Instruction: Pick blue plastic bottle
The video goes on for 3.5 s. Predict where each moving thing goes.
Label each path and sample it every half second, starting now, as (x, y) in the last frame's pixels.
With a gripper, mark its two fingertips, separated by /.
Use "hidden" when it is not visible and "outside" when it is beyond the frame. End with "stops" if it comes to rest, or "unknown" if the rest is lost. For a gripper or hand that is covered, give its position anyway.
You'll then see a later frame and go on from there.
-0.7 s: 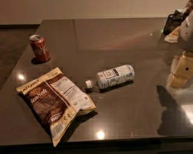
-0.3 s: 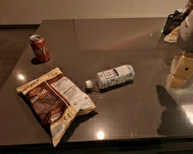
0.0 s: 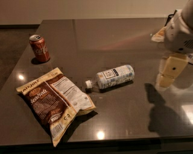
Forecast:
blue plastic bottle: (112, 78) (112, 78) (112, 78) (112, 78) (112, 78) (111, 75) (111, 66) (111, 58)
robot gripper: (153, 39)/(160, 89) (131, 45)/(142, 91) (120, 51)/(132, 90) (115, 58)/(125, 88) (110, 66)/(119, 87) (112, 68)/(117, 82) (112, 58)/(117, 72) (112, 51)/(117, 65)

